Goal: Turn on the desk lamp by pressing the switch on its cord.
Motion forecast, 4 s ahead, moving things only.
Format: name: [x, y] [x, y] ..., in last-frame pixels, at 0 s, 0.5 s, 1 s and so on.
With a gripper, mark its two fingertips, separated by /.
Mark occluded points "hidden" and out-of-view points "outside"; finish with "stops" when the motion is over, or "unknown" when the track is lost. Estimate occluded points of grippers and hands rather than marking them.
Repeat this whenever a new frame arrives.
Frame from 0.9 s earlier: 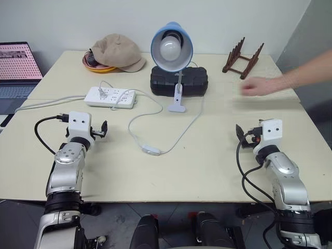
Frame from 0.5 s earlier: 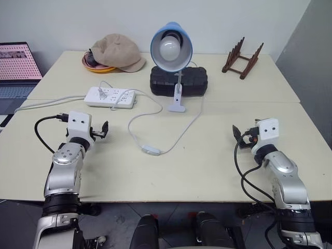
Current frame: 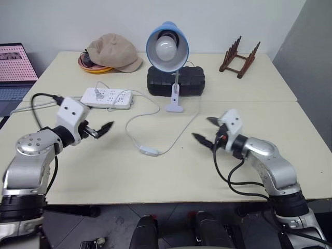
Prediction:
white inline cord switch: [150, 150] [150, 150] [148, 151] [155, 139] [170, 128] [177, 127] stops
left gripper: [114, 122]/[92, 107] [128, 164]/[123, 139] [127, 165]/[123, 139] [134, 162]/[127, 138] [161, 146]/[152, 129] [179, 137]/[170, 125] [179, 133]/[173, 125] [178, 130]/[173, 125] [176, 132]/[171, 127]
right gripper: [192, 133]/[206, 118] [149, 155]/[158, 135] [151, 157]/[155, 145] [158, 146]/[161, 139] [174, 137]/[178, 131] [181, 138]/[186, 131] stops

